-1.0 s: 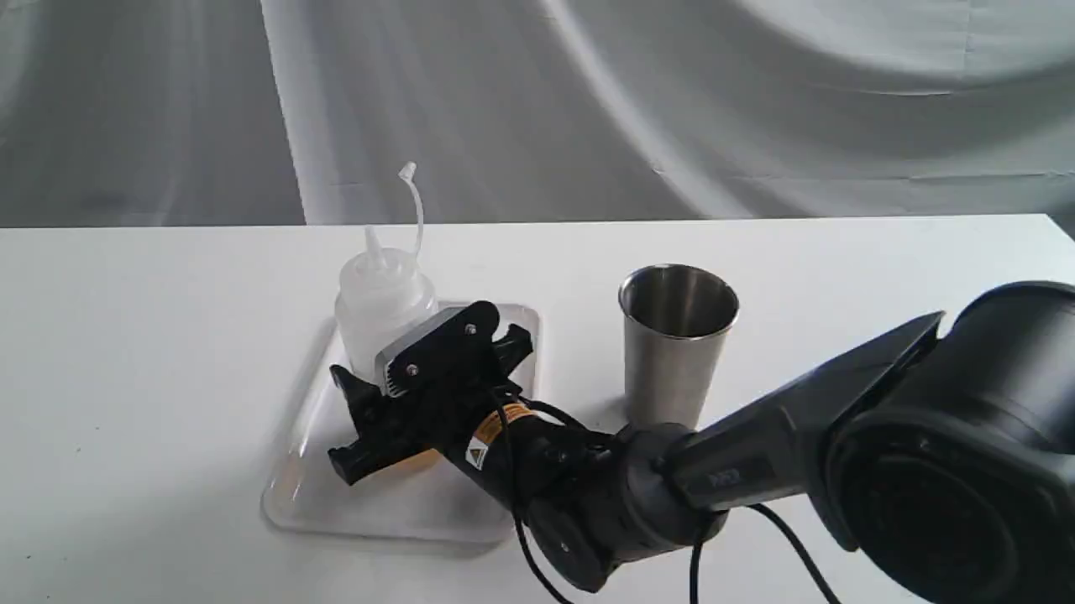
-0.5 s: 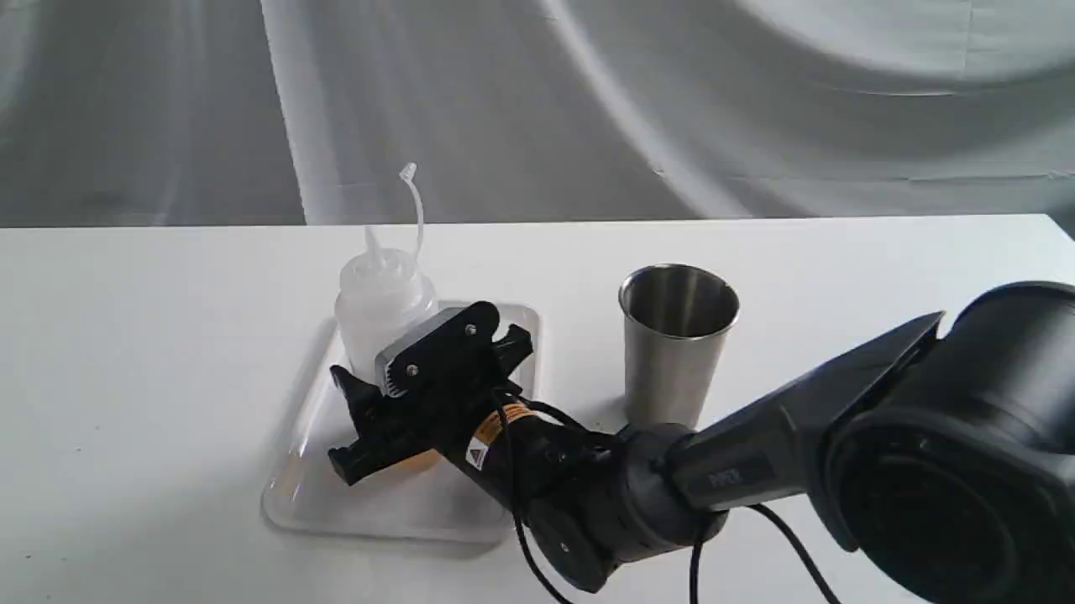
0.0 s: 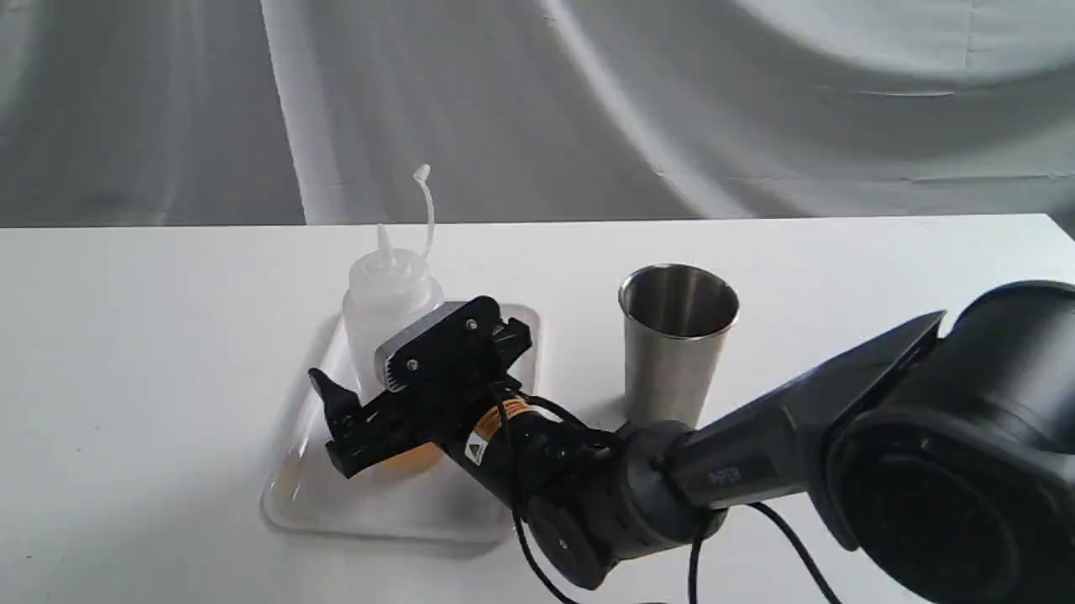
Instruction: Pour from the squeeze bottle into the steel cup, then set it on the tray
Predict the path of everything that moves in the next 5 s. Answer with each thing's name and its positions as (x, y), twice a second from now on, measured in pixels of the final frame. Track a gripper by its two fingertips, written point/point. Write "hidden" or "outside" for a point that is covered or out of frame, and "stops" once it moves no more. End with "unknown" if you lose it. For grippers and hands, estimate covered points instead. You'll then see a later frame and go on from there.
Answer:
robot's right gripper: (321, 378)/(426, 312) (319, 377)/(428, 313) (327, 393)/(437, 324) (350, 426)/(463, 345) (410, 478)/(527, 382) (504, 559)/(628, 427) (605, 521)/(727, 392) (790, 497)/(791, 496) (897, 539)/(897, 539) outside outside

